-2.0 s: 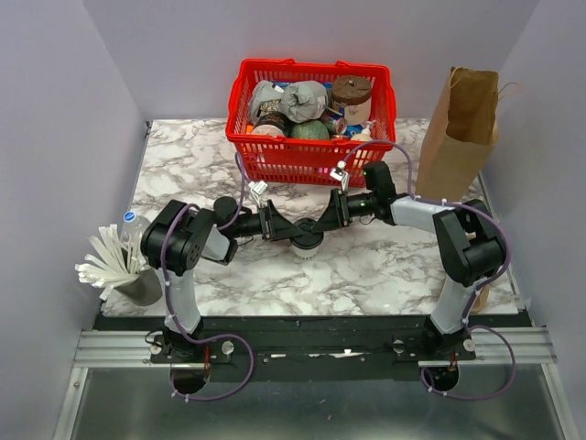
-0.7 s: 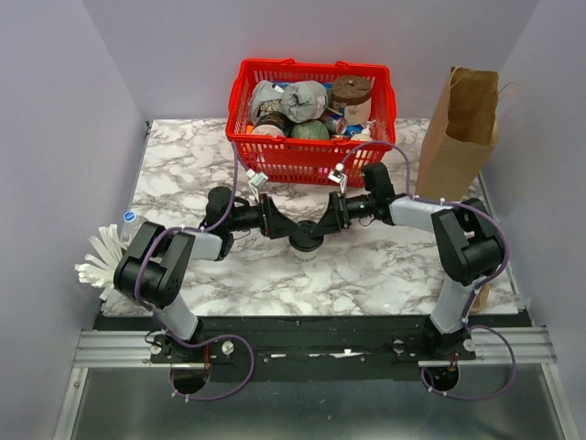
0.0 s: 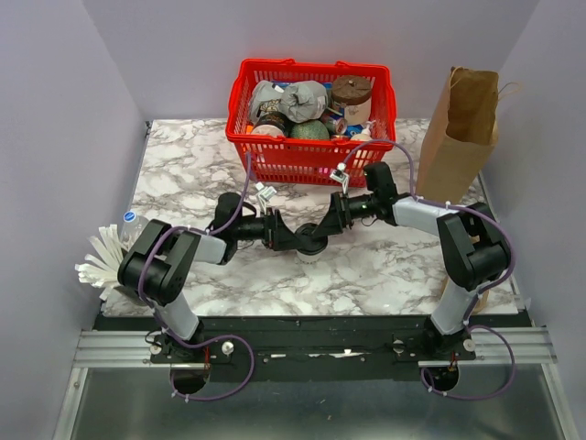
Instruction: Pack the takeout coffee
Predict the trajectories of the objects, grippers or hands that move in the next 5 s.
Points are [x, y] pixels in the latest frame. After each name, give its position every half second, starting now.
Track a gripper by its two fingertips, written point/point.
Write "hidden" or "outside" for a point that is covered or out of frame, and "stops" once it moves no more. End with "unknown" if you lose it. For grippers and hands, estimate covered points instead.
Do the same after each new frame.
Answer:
white coffee cup with black lid: [310, 243] [312, 243] [313, 243] [315, 245] [314, 247] [314, 247] [309, 244] [295, 232] [274, 222] [237, 217] [233, 219]
robot's left gripper: [298, 239]/[306, 244] [300, 238]/[307, 245] [303, 239]/[307, 246] [304, 237]/[307, 243] [294, 212]/[304, 224] [281, 209]/[292, 229] [251, 195]/[269, 214] [226, 182]/[250, 198] [216, 189]/[241, 204] [204, 195]/[231, 209] [199, 190]/[227, 204]
robot's right gripper: [313, 235]/[318, 231] [313, 237]/[317, 235] [312, 237]/[315, 235] [312, 237]/[315, 235] [322, 224]/[327, 216] [334, 245]/[336, 219] [322, 260]/[326, 237] [303, 252]/[308, 230] [277, 244]/[283, 223] [241, 240]/[248, 219] [255, 248]/[265, 228]

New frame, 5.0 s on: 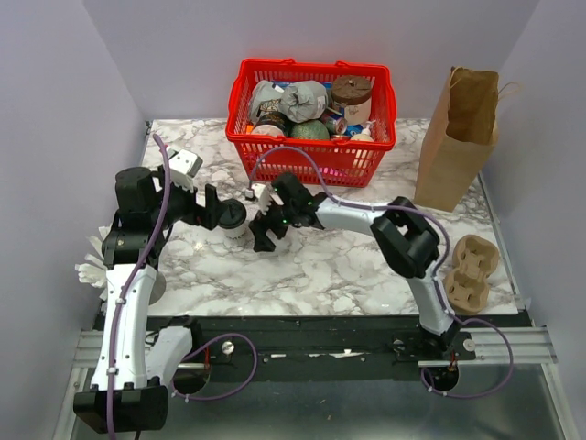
robot's left gripper: [199, 190]/[227, 204] [241, 180]/[261, 200] [267, 169]/[283, 190] [271, 171]/[287, 191] stops
robot's right gripper: [255, 248]/[265, 228] [336, 221]/[350, 199] [451, 235]/[478, 239] [465, 259]/[489, 266] [468, 261]/[486, 268] [467, 264]/[484, 270] [466, 265]/[482, 271] [466, 270]/[477, 275] [474, 261]/[484, 265] [469, 261]/[479, 263] [463, 263]/[472, 262]

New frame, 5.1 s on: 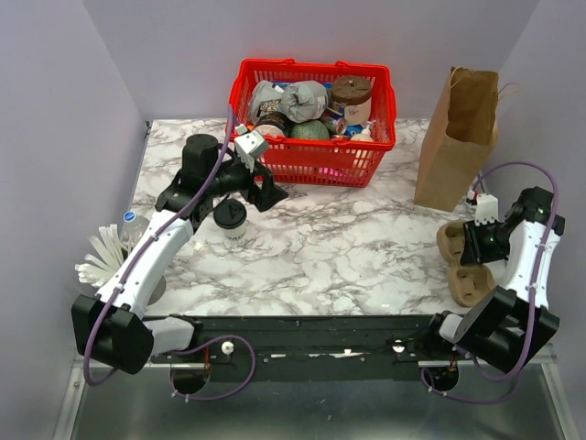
cardboard cup carrier: [465, 263] [461, 261] [461, 259] [451, 265] [447, 268] [448, 268] [448, 267] [450, 266] [433, 250] [354, 222] [351, 274]
cardboard cup carrier: [464, 264] [460, 262] [460, 260] [451, 266] [447, 269] stops
robot's left gripper: [271, 171]/[288, 193] [271, 174]/[288, 196] [271, 178]/[289, 200] [272, 179]/[290, 200] [273, 180]/[290, 200] [273, 180]/[290, 200] [273, 180]/[290, 200] [273, 179]/[290, 199] [273, 179]/[290, 199] [249, 150]/[272, 167] [217, 133]/[245, 148]
robot's right gripper: [462, 261]/[471, 259] [459, 256]/[467, 254] [460, 256]/[468, 255] [459, 254]/[459, 254] [445, 262]/[460, 259] [441, 263]/[458, 259] [442, 268]/[457, 264] [446, 267]/[456, 265] [447, 251]/[455, 248] [364, 224]/[366, 215] [353, 275]/[351, 266]

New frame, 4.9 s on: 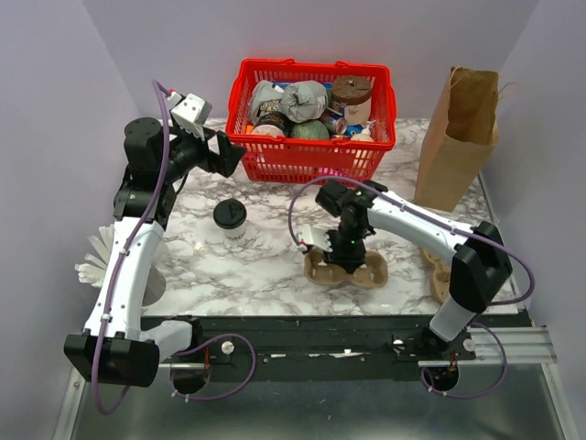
cardboard cup carrier: [345, 268] [363, 287] stops
brown paper bag: [458, 137] [458, 137] [458, 137] [459, 140] [460, 145] [456, 145] [446, 125] [386, 133] [348, 163] [341, 189] [340, 194]
robot's left gripper: [218, 132]/[246, 147] [219, 141]/[246, 156] [225, 142]/[251, 157] [234, 137]/[258, 152] [239, 139]/[262, 155] [241, 140]/[263, 156] [246, 141]/[268, 156] [245, 131]/[268, 148] [234, 140]/[258, 159] [234, 137]/[256, 161] [264, 118]/[279, 145]
robot's right gripper: [349, 272]/[347, 263] [365, 291]/[362, 282] [363, 278]/[359, 259] [415, 132]/[438, 117] [448, 131]/[467, 125] [455, 138]/[455, 138] [477, 115]/[477, 115] [404, 143]/[404, 143] [374, 186]/[374, 186] [361, 198]/[361, 198] [363, 209]/[363, 180]

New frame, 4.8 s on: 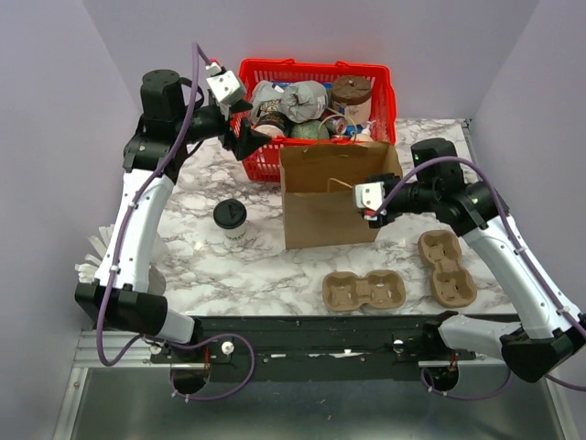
cardboard cup carrier: [363, 291] [363, 291] [363, 291] [363, 291] [364, 291] [368, 283] [363, 209] [342, 132] [339, 126] [341, 147] [339, 166]
robot's left gripper: [254, 107]/[271, 137] [259, 123]/[278, 147] [246, 132]/[269, 153] [240, 135]/[264, 155] [240, 136]/[264, 155] [239, 137]/[263, 155] [243, 121]/[267, 138] [245, 120]/[268, 137] [241, 129]/[265, 149] [240, 137]/[263, 157] [240, 142]/[264, 161]
robot's right gripper: [359, 212]/[357, 187] [374, 244]/[370, 215] [362, 287]/[357, 273] [362, 295]/[357, 282] [362, 296]/[357, 282] [366, 292]/[364, 282] [367, 223]/[367, 209] [340, 135]/[346, 121] [341, 126]/[345, 112] [340, 156]/[341, 143] [335, 171]/[335, 159]

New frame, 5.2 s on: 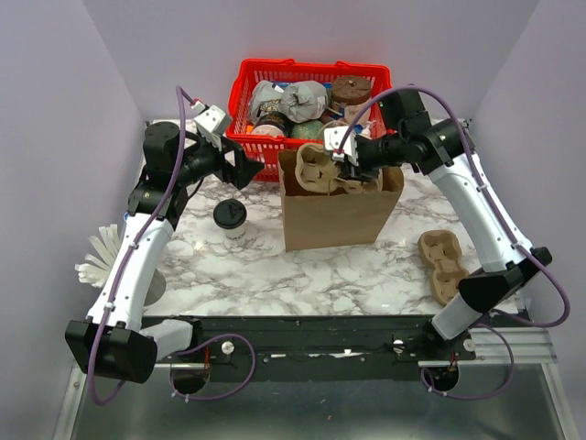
cardboard cup carrier: [339, 172] [339, 177] [339, 184] [338, 194] hidden hidden hidden hidden [334, 234] hidden [334, 221]
brown paper bag: [340, 197] [340, 196] [340, 196] [340, 198] [339, 200] [339, 200] [339, 199] [341, 203] [343, 227] [341, 232] [345, 216]
robot's left gripper: [240, 144]/[263, 163] [239, 147]/[262, 165] [238, 147]/[261, 164] [229, 143]/[253, 158] [224, 141]/[248, 155] [270, 122]/[287, 143] [306, 141]/[318, 163] [328, 156]/[328, 156] [326, 223]/[326, 223] [327, 234]/[327, 234] [338, 196]/[338, 198]
robot's right gripper: [336, 177]/[335, 166] [335, 174]/[333, 163] [337, 188]/[335, 178] [336, 201]/[333, 191] [336, 195]/[330, 175] [357, 166]/[362, 136] [387, 131]/[411, 107] [393, 141]/[419, 123] [416, 153]/[443, 145] [403, 183]/[427, 174] [409, 154]/[436, 144]

